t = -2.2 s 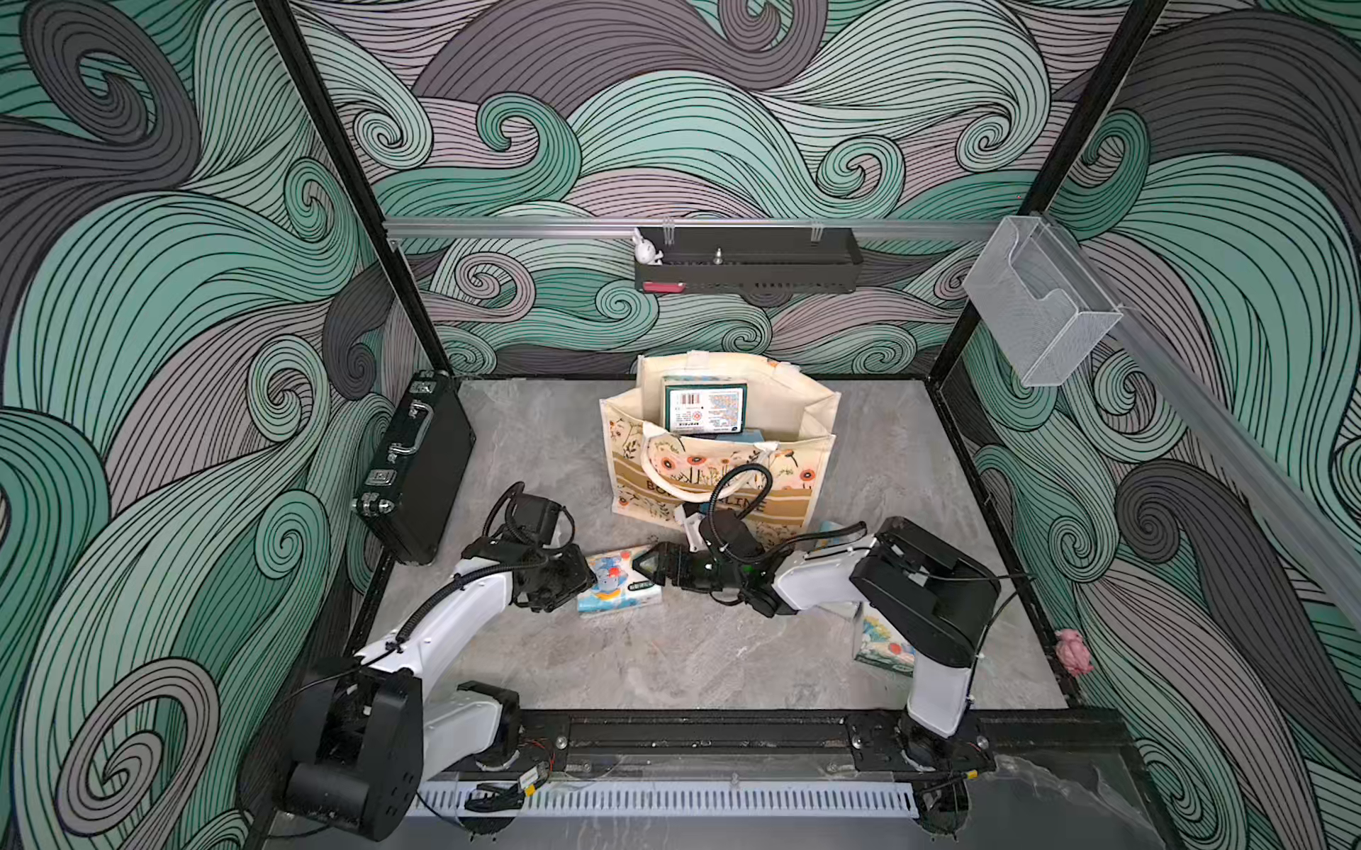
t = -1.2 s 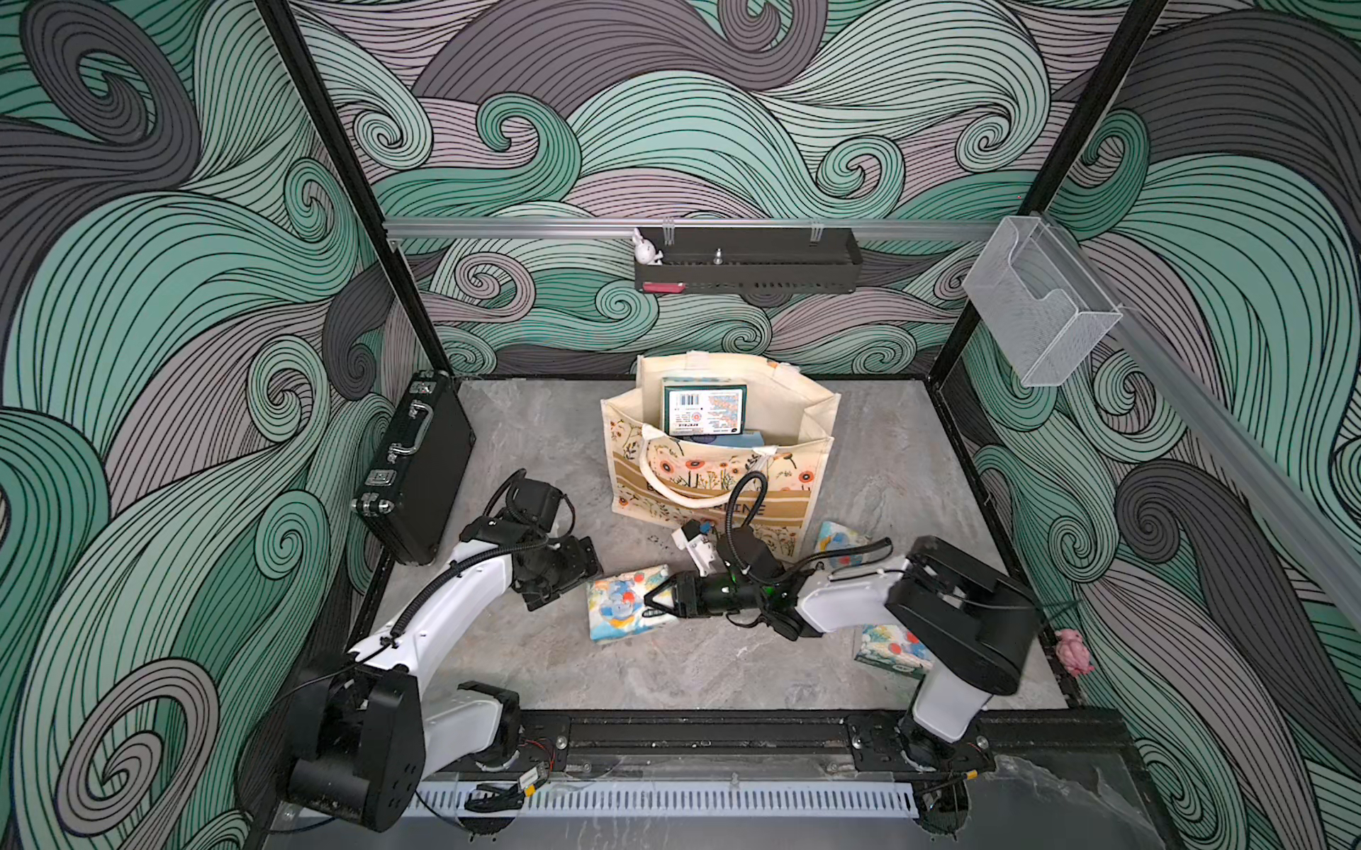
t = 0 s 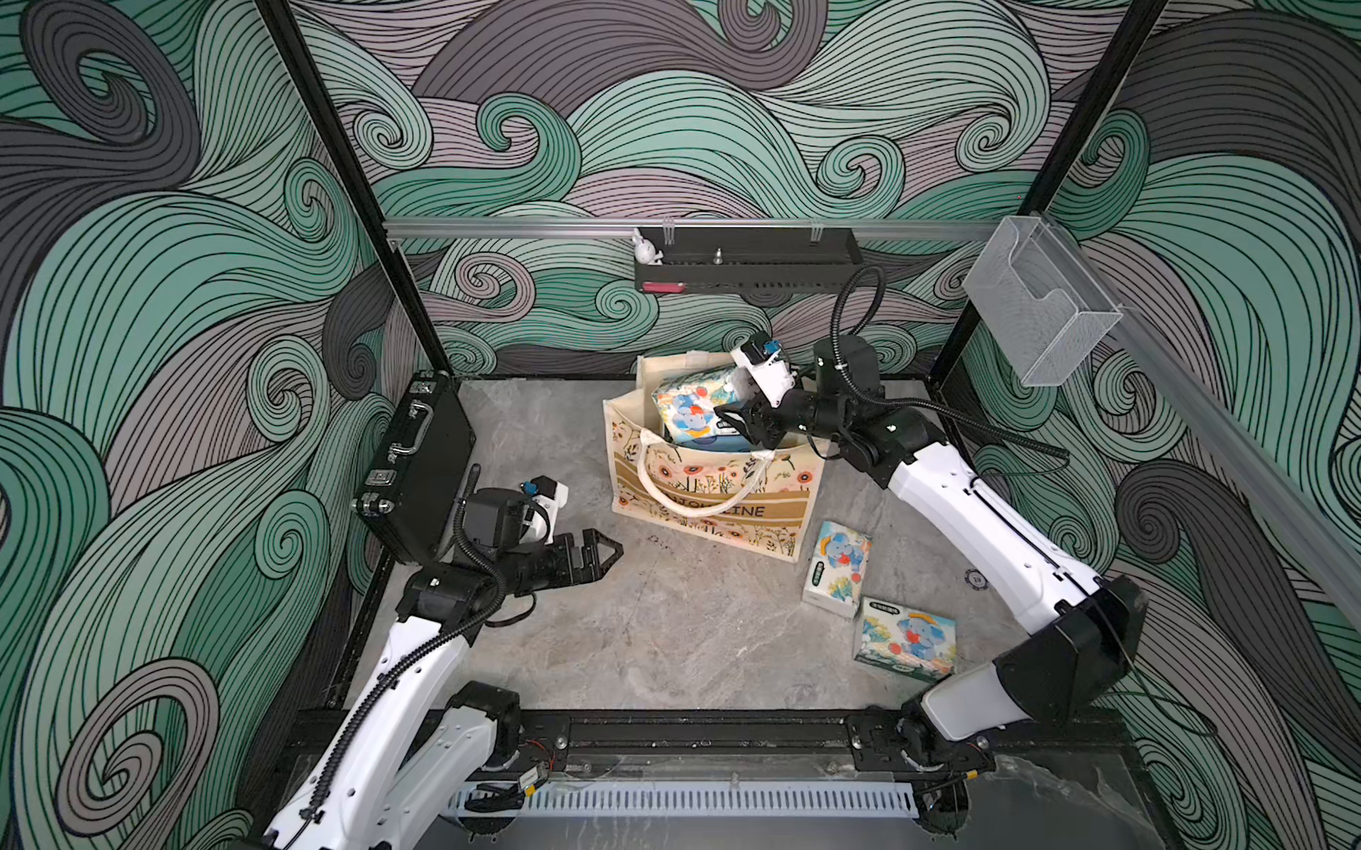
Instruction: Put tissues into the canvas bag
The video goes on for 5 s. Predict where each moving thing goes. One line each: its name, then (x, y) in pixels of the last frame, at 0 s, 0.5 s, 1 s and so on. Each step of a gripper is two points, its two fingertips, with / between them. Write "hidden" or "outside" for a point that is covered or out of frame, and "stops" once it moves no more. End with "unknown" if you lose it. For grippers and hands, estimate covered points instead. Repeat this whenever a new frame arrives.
colorful tissue pack: (702, 406) (689, 431) (689, 431) (689, 431) (689, 431) (689, 431) (689, 429) (689, 424) stops
colorful tissue pack: (836, 567) (836, 567) (836, 567) (834, 569) (809, 581) (784, 584) (774, 580) (772, 579) (767, 576) (762, 572) (763, 563)
robot's left gripper: (578, 558)/(621, 549) (597, 562)/(639, 556) (660, 591)/(703, 591) (687, 609)/(731, 612) (692, 615)/(735, 616) (691, 607)/(735, 609) (708, 582)/(745, 585) (722, 577)/(744, 578) (724, 580)/(739, 581) (719, 580)/(734, 581) (695, 576)/(724, 578)
robot's right gripper: (716, 410)/(734, 389) (786, 377)/(838, 363) (855, 531)/(907, 559) (842, 514)/(887, 546) (801, 552)/(842, 585) (749, 583)/(791, 608) (799, 539)/(838, 565) (778, 563)/(816, 582) (776, 576)/(813, 597) (761, 568)/(786, 586) (778, 570)/(789, 568)

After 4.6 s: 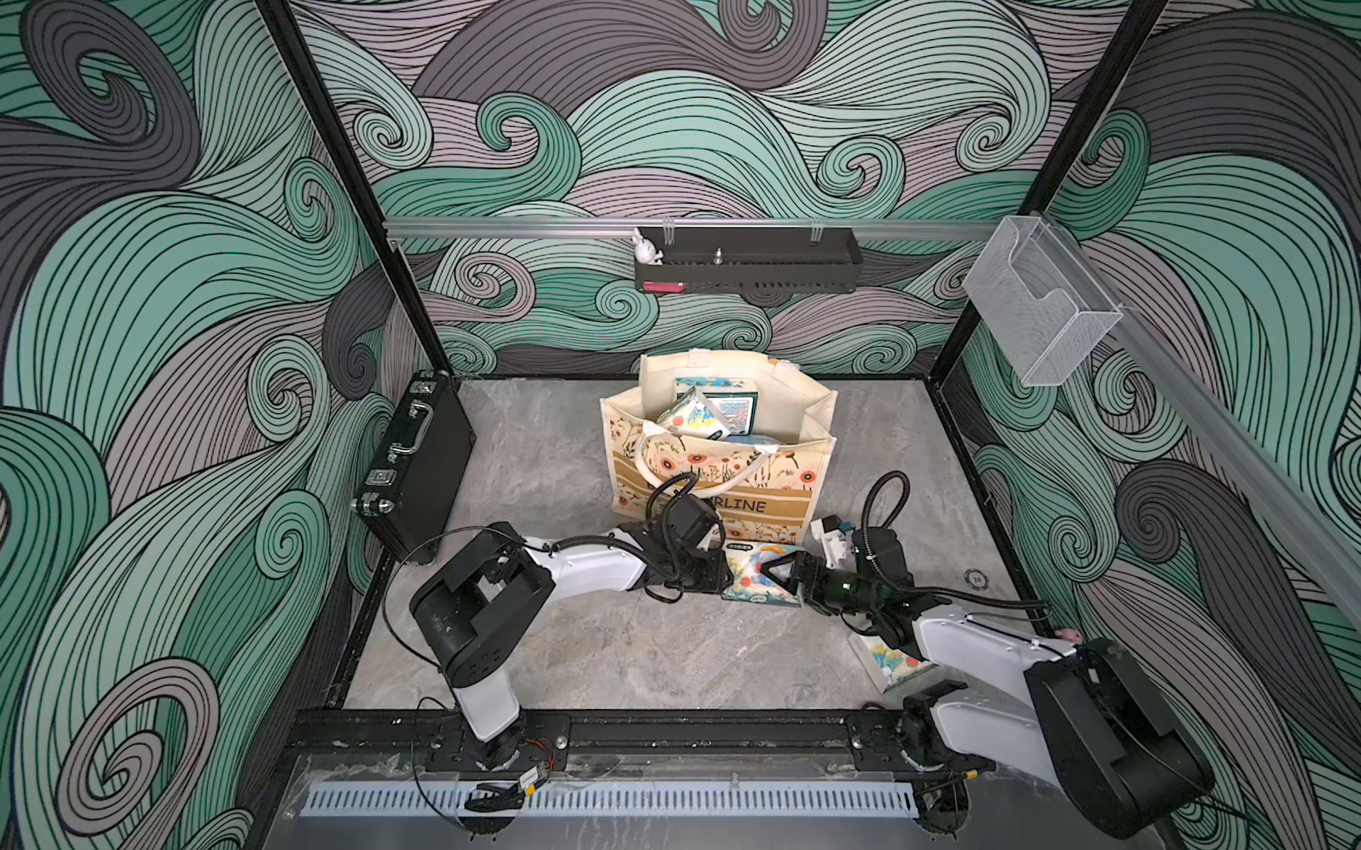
colorful tissue pack: (761, 572) (763, 561) (762, 464) (766, 371) (788, 375) (778, 400) (774, 402) (773, 422) stops
colorful tissue pack: (904, 642) (904, 642) (904, 642) (904, 642) (904, 642) (904, 642) (904, 642) (904, 642) (904, 642) (901, 643) (854, 634)
robot's left gripper: (714, 581)/(731, 582) (691, 565)/(722, 569) (591, 523)/(630, 532) (559, 542)/(600, 556) (562, 547)/(604, 562) (563, 548)/(605, 562) (564, 548)/(605, 563) (564, 549)/(605, 564) (620, 560)/(659, 576) (658, 574)/(693, 582) (660, 576)/(695, 583)
robot's right gripper: (761, 569)/(782, 583) (782, 567)/(792, 564) (789, 446)/(797, 437) (812, 358)/(822, 353) (806, 369)/(832, 367) (804, 397)/(840, 385) (800, 405)/(848, 387) (767, 417)/(807, 404) (846, 451)/(908, 459) (912, 590)/(971, 631) (861, 607)/(903, 656)

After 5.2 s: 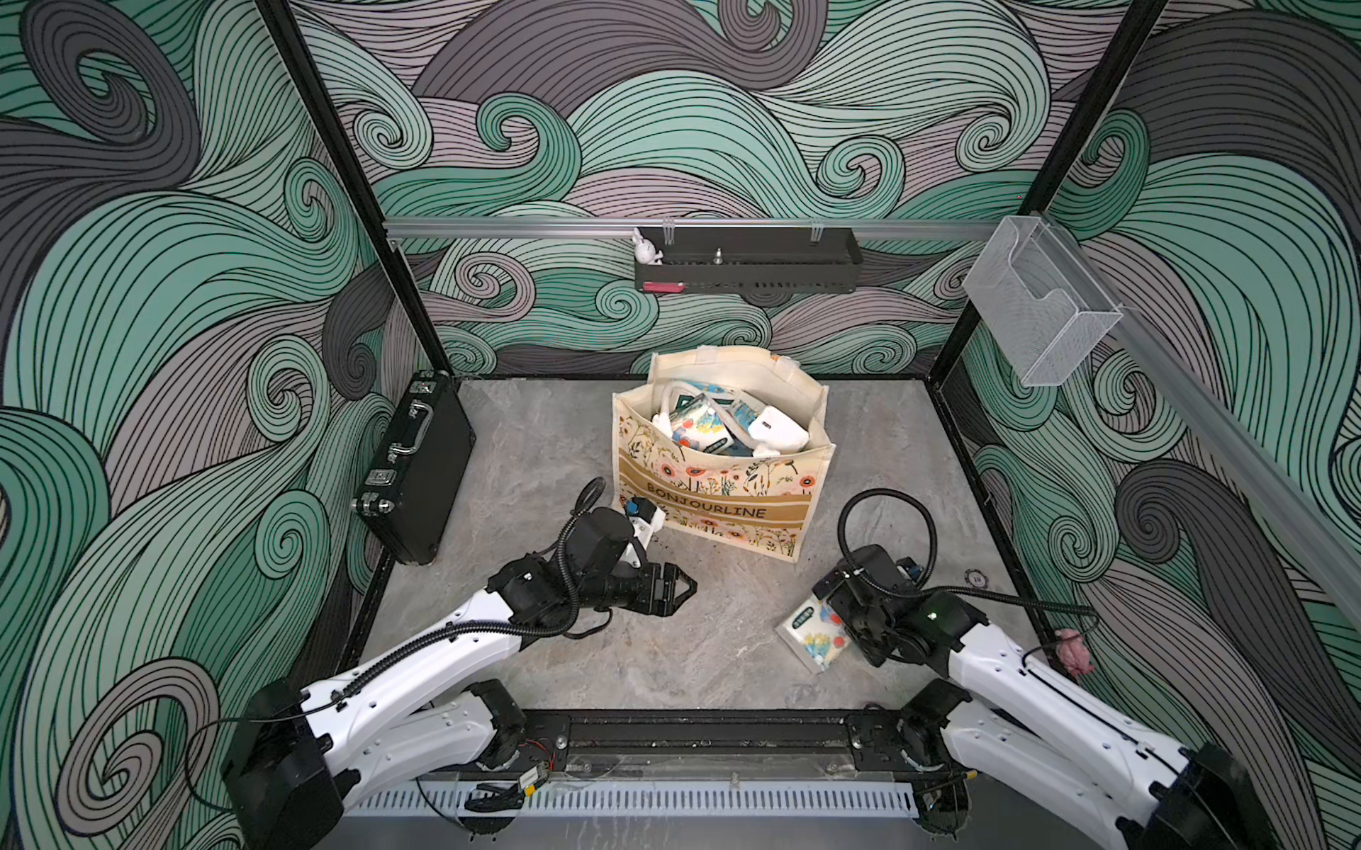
colorful tissue pack: (823, 627) (770, 599) (770, 601) (761, 603) (766, 601) (706, 627) (705, 627) (703, 622) (730, 572) (776, 495) (823, 419)
robot's left gripper: (659, 579)/(695, 586) (665, 587)/(700, 591) (697, 609)/(722, 608) (673, 619)/(706, 619) (658, 640)/(691, 637) (659, 640)/(692, 637) (661, 636)/(672, 636) (662, 637)/(673, 637) (634, 555)/(672, 556) (609, 431)/(656, 435) (643, 383)/(684, 383)
robot's right gripper: (819, 585)/(856, 631) (800, 528)/(833, 572) (788, 555)/(813, 566) (755, 588)/(775, 592) (795, 551)/(823, 565) (740, 611)/(763, 617) (736, 614)/(762, 627) (711, 611)/(729, 622) (740, 512)/(749, 507) (787, 400)/(802, 394) (834, 414)/(852, 407)

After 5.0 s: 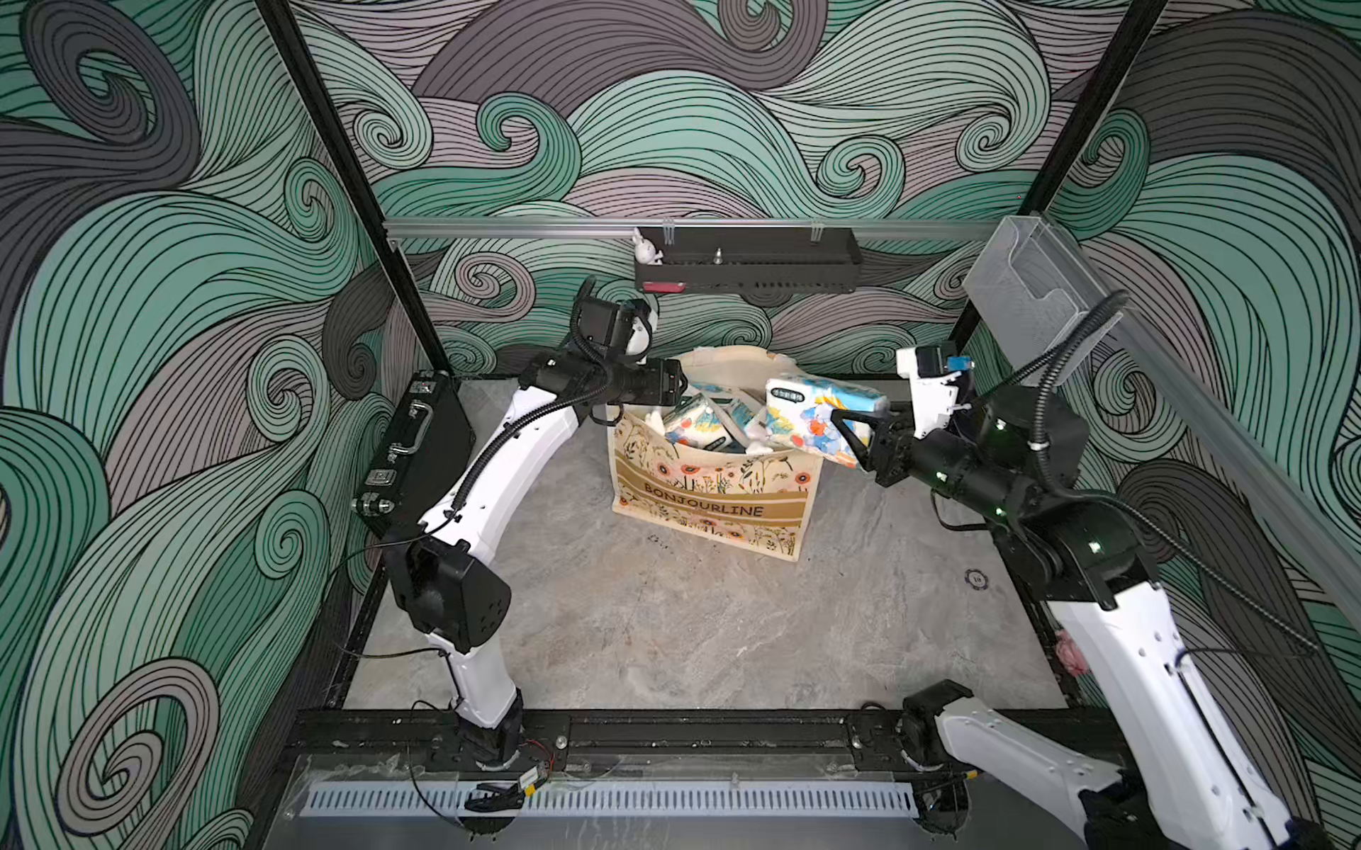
colorful tissue pack: (823, 419) (851, 427) (855, 429) (855, 432) (855, 436) (858, 434) (862, 432) (834, 414) (784, 384) (759, 388) (741, 400)
robot's left gripper: (643, 383)/(684, 383) (662, 382)/(698, 378) (656, 388)/(693, 384) (666, 396)/(700, 391) (677, 398)/(708, 394) (710, 395)/(732, 387) (730, 360)/(742, 347) (722, 397)/(728, 386) (688, 438)/(690, 445) (677, 475)/(689, 475) (640, 415)/(670, 414)
robot's right gripper: (833, 414)/(852, 407) (860, 426)/(882, 418) (862, 430)/(884, 422) (859, 433)/(882, 425) (860, 435)/(884, 427) (860, 436)/(884, 428) (863, 435)/(888, 427) (853, 425)/(878, 417) (798, 375)/(821, 367) (750, 388)/(790, 372) (768, 354)/(813, 342)

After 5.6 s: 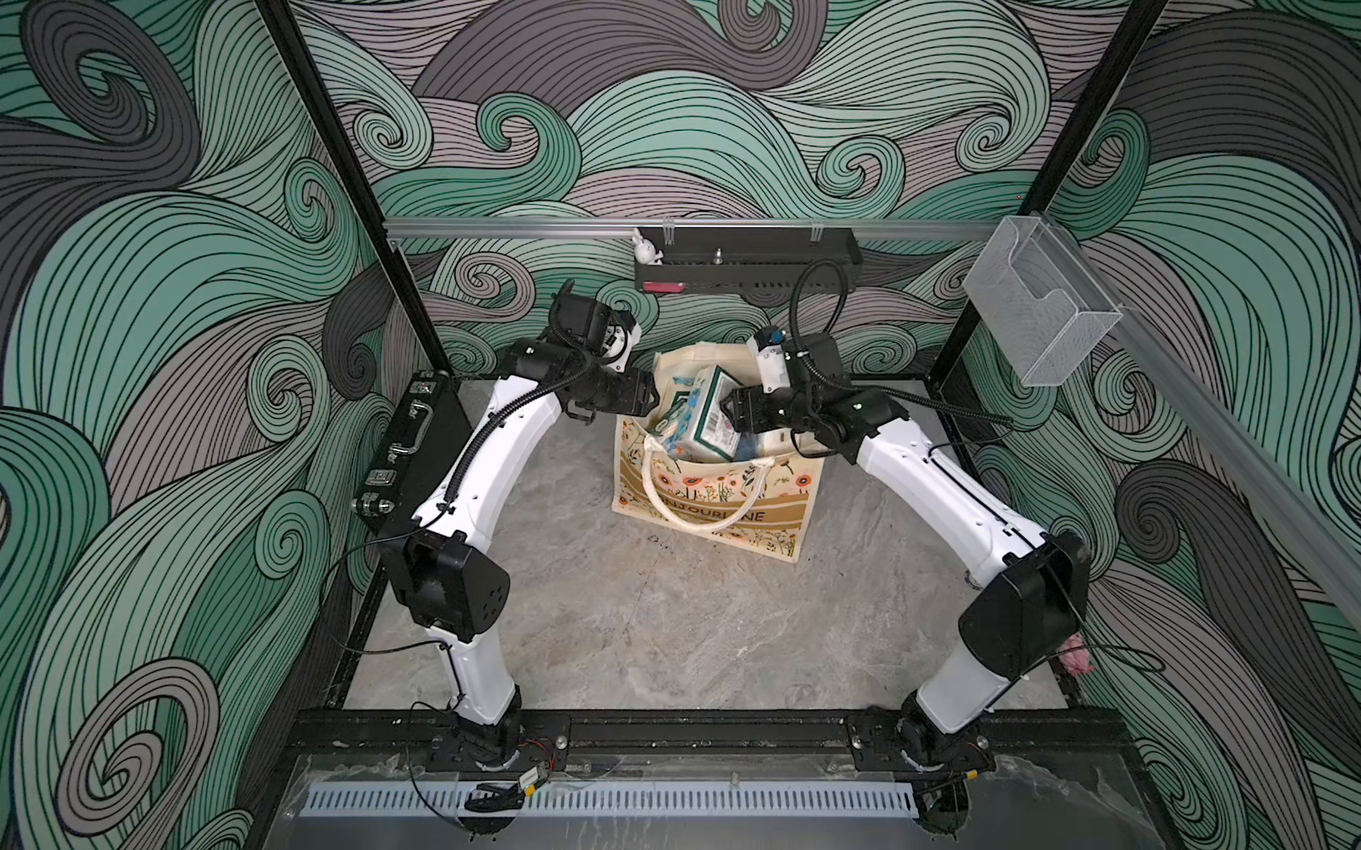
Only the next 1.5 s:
colorful tissue pack: (719, 414) (717, 450) stops
robot's left gripper: (624, 397)/(657, 400) (606, 400)/(649, 402) (516, 503)/(571, 493) (476, 501)/(530, 488)
robot's right gripper: (722, 404)/(757, 398) (742, 413)/(783, 402) (843, 510)/(900, 506) (843, 494)/(898, 494)

